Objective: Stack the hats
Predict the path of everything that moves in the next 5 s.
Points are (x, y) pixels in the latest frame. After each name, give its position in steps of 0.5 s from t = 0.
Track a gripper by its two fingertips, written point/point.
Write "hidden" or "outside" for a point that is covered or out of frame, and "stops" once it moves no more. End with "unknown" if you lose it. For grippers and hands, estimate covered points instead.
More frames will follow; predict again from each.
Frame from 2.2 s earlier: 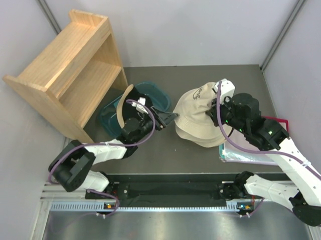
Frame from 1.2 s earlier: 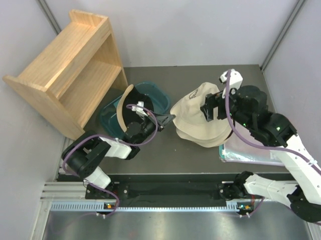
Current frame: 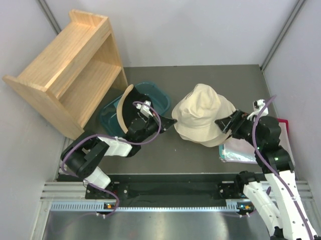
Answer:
beige smile bucket hat: (203, 113) (203, 113) (207, 114) (212, 114) (209, 115) stops
robot's left gripper: (176, 120)/(176, 120) (175, 120)/(175, 120) (181, 121)/(181, 121) (189, 125)/(189, 125) (169, 119)/(180, 119) (174, 112)/(183, 113) (179, 114)/(186, 115) (186, 115)/(186, 115) (183, 114)/(183, 114) (185, 113)/(185, 113) (159, 106)/(173, 106)
robot's right gripper: (216, 120)/(228, 124) (213, 126)/(222, 130) (223, 124)/(223, 124) (230, 123)/(230, 123) (235, 115)/(235, 115) (232, 105)/(232, 105) (230, 101)/(230, 101) (230, 101)/(230, 101) (230, 101)/(230, 101) (231, 102)/(231, 102) (249, 91)/(266, 99)

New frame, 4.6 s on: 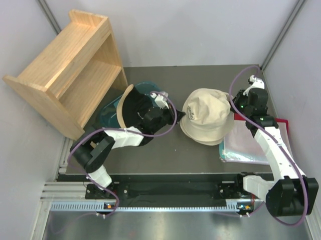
black bucket hat: (134, 109) (134, 109) (135, 110) (135, 110) (137, 110) (135, 108) (136, 97) (141, 100) (143, 103) (153, 99) (189, 91)
robot's left gripper: (184, 113)/(184, 113) (147, 102)/(162, 100) (119, 119)/(132, 115) (121, 117)/(133, 114) (124, 112)/(135, 109) (133, 107)/(133, 107) (131, 84)/(131, 84) (136, 86)/(136, 86) (137, 89)/(137, 89) (137, 88)/(137, 88) (171, 83)/(171, 83)
robot's right gripper: (231, 102)/(232, 102) (253, 89)/(270, 97) (245, 85)/(261, 91) (244, 85)/(260, 89) (244, 85)/(260, 89) (243, 86)/(260, 89) (200, 88)/(213, 83) (175, 97)/(182, 89) (159, 99)/(164, 94) (164, 92)/(164, 92) (213, 78)/(213, 78)

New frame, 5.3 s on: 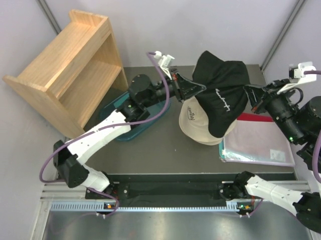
black bucket hat: (221, 91) (238, 98) (227, 100) (214, 102) (204, 104) (200, 108) (200, 110) (201, 110) (201, 110) (205, 111) (211, 112)
robot's left gripper: (204, 86)/(204, 86) (228, 87)/(228, 87) (212, 91)/(212, 91) (194, 93)/(194, 93) (184, 98)/(184, 98) (176, 108)/(176, 108) (179, 110)/(179, 110) (179, 109)/(179, 109) (179, 109)/(179, 109) (183, 108)/(183, 108) (188, 109)/(188, 109)
robot's right gripper: (248, 84)/(248, 84) (271, 84)/(271, 84) (246, 87)/(246, 87) (232, 87)/(232, 87) (221, 89)/(221, 89) (204, 98)/(217, 94) (233, 91)/(247, 93) (227, 100)/(233, 103) (228, 104)/(229, 104) (236, 106)/(236, 106) (242, 110)/(242, 110)

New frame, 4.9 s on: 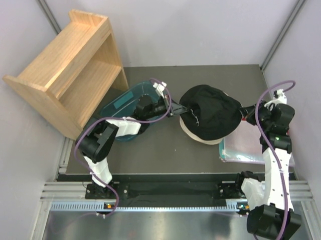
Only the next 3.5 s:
black bucket hat: (211, 113) (210, 112) (208, 111) (205, 110) (203, 113) (205, 115) stops
robot's left gripper: (188, 109)/(188, 109) (188, 109)/(188, 109) (188, 108)/(188, 108) (166, 107)/(180, 106) (153, 102)/(168, 103) (160, 104)/(174, 106) (172, 106)/(185, 108) (172, 105)/(186, 107)
robot's right gripper: (242, 109)/(242, 109) (240, 113)/(240, 113) (239, 111)/(239, 111) (245, 113)/(259, 122) (250, 104)/(266, 114) (239, 103)/(255, 110) (230, 108)/(243, 114) (232, 109)/(245, 115)

